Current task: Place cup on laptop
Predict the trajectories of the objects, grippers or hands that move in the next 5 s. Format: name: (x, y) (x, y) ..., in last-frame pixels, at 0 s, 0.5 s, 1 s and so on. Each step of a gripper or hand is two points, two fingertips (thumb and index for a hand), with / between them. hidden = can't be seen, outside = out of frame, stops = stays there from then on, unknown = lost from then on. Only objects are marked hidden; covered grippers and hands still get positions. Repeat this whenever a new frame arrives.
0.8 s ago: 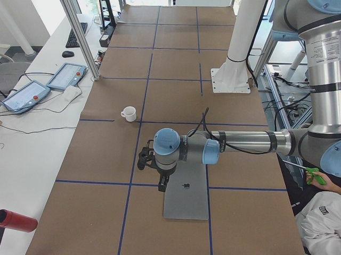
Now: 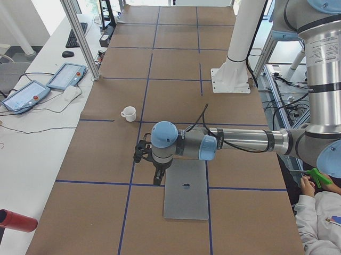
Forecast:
white cup: (129, 114) (129, 114) (129, 114) (129, 114) (129, 114) (130, 113) (130, 111) (129, 107) (130, 106) (147, 130) (164, 152)
green-handled reacher tool: (315, 176) (319, 178) (321, 180) stops
robot gripper: (157, 186)/(159, 179) (133, 154)/(135, 148) (115, 126)/(117, 122) (113, 112)/(114, 108) (116, 116)/(118, 112) (121, 118)/(122, 114) (121, 115)/(122, 112) (119, 110)/(120, 107) (119, 108)/(120, 106) (135, 132)/(135, 130) (150, 156)/(151, 153)
human hand on the left: (310, 178)/(304, 176) (318, 182)/(318, 180) (324, 186)/(328, 184) (325, 186)/(329, 184) (322, 184)/(327, 185) (312, 182)/(312, 181) (309, 181)/(305, 180) stops
human hand on the right: (320, 174)/(311, 178) (324, 177)/(320, 182) (327, 179)/(326, 184) (328, 178)/(328, 183) (327, 177)/(327, 182) outside outside outside outside outside outside

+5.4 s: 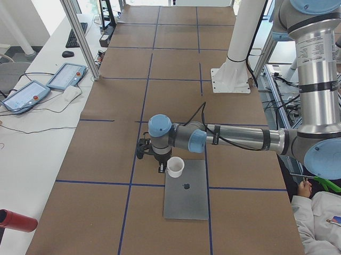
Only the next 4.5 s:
white cup: (175, 167) (178, 180) (184, 183) stops
green-handled reacher tool: (323, 182) (313, 178) stops
robot gripper: (161, 173)/(162, 170) (167, 188)/(167, 186) (172, 191)/(173, 188) (174, 193)/(175, 188) (174, 194)/(175, 187) (170, 194)/(172, 187) (167, 195)/(168, 187) stops
human hand on the left: (309, 182)/(305, 180) (310, 184)/(307, 181) (311, 184)/(307, 181) (310, 184)/(307, 181) (310, 184)/(307, 181) (312, 184)/(308, 181) (313, 185)/(309, 181) (314, 185)/(309, 181) stops
human hand on the right: outside (312, 186)/(306, 181) (313, 184)/(306, 183) (312, 183)/(306, 183) (312, 183)/(306, 183) (312, 181)/(307, 182) stops

